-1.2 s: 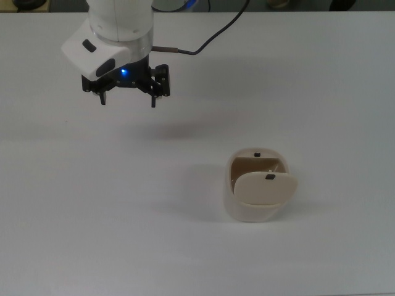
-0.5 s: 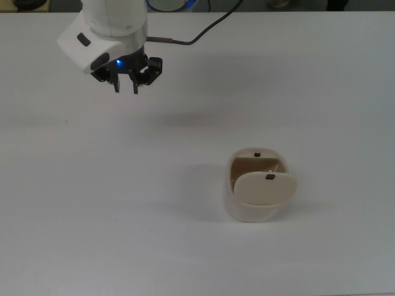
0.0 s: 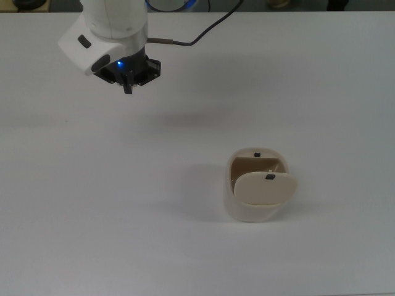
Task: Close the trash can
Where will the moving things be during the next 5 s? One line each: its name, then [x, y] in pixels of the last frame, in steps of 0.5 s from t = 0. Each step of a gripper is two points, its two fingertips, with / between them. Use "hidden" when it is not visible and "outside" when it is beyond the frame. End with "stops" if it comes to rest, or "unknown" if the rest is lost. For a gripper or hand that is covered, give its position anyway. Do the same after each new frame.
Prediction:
beige trash can lid: [265, 188] [265, 188] [265, 188] [265, 188] [263, 179] [259, 176] stops
gripper: [129, 90]/[129, 90] [160, 123]/[161, 124] [221, 160]/[222, 160] [266, 179]/[267, 179] [269, 176]/[270, 175] [253, 161]/[255, 160] [254, 159]/[256, 159] [212, 139]/[219, 139] [149, 119]/[176, 122] [139, 110]/[182, 110] [130, 101]/[174, 102]

